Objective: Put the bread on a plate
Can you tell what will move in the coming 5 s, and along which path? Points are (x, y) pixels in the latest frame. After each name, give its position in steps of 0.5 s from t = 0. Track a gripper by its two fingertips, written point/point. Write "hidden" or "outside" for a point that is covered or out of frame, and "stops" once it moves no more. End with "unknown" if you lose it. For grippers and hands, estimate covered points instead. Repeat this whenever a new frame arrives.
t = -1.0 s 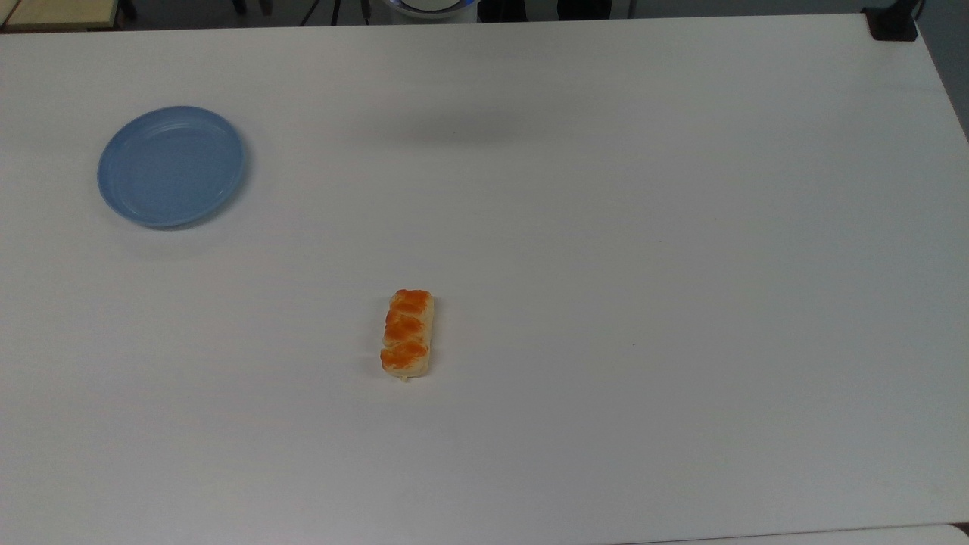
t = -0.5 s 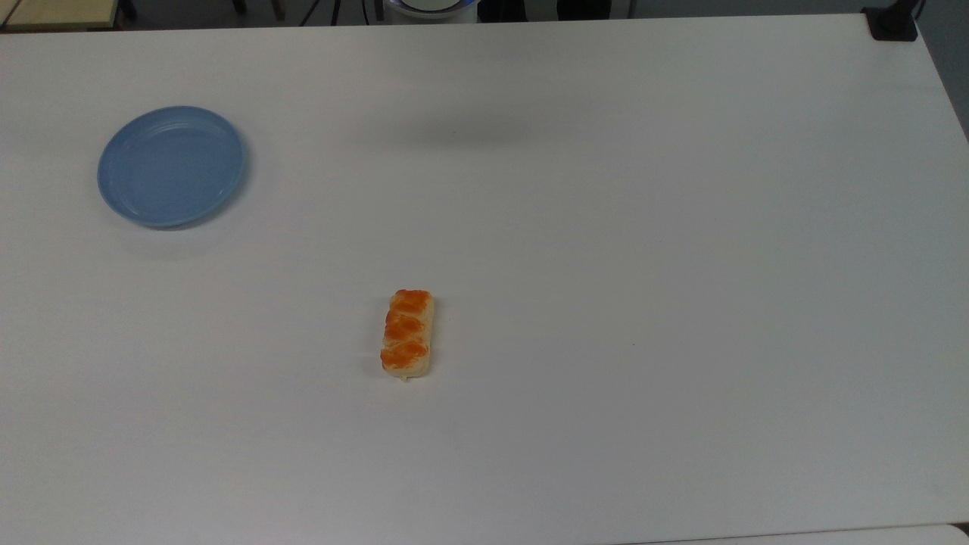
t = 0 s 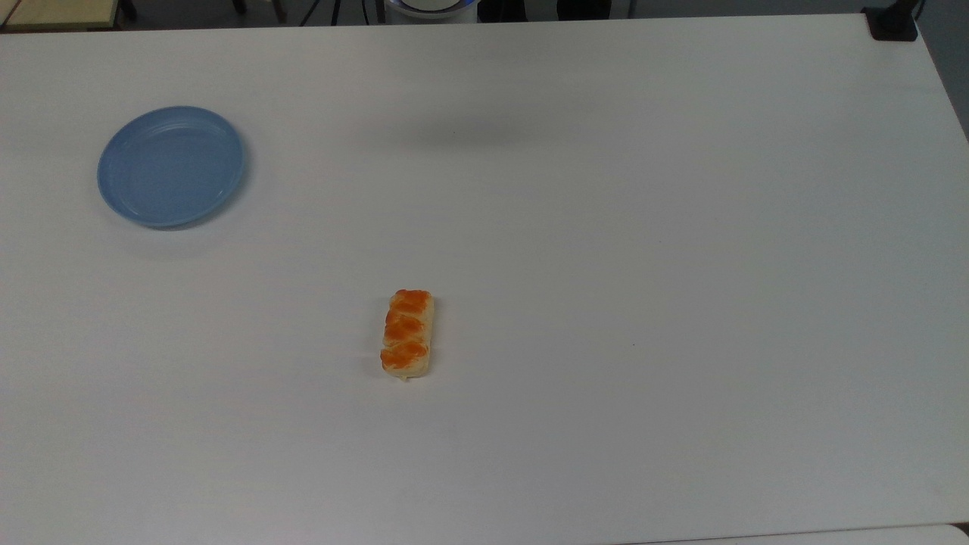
golden bread loaf: (407, 333) (407, 333) (407, 333) (407, 333) (407, 333) (407, 333) (407, 333) (407, 333) (408, 333) (414, 334) (386, 316)
black two-finger gripper: (283, 21)/(381, 21) (295, 41)/(393, 40) (300, 52)/(397, 50) (305, 74)/(401, 73) (335, 160)/(424, 159) (372, 245)/(452, 250) (371, 294)/(449, 300) (370, 314)/(445, 322) (377, 326)/(439, 334) (397, 328)/(434, 337) (371, 307)/(410, 318)

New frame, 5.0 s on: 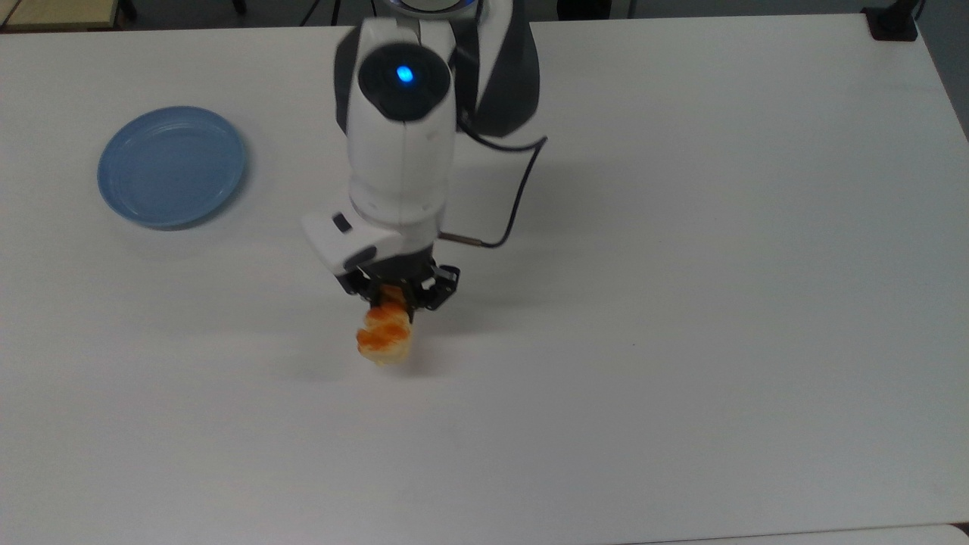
golden bread loaf: (388, 318) (279, 188) (185, 130) (150, 136) (163, 149) (170, 161) (182, 167) stops
black two-finger gripper: (372, 309)/(412, 319) (261, 172)/(307, 190) (165, 110)/(210, 130) (131, 116)/(172, 136) (145, 130)/(182, 148) (146, 142)/(189, 158) (130, 134)/(195, 149) (136, 88)/(211, 105) (252, 58)/(343, 70) (281, 60)/(379, 65) (279, 59)/(378, 62)

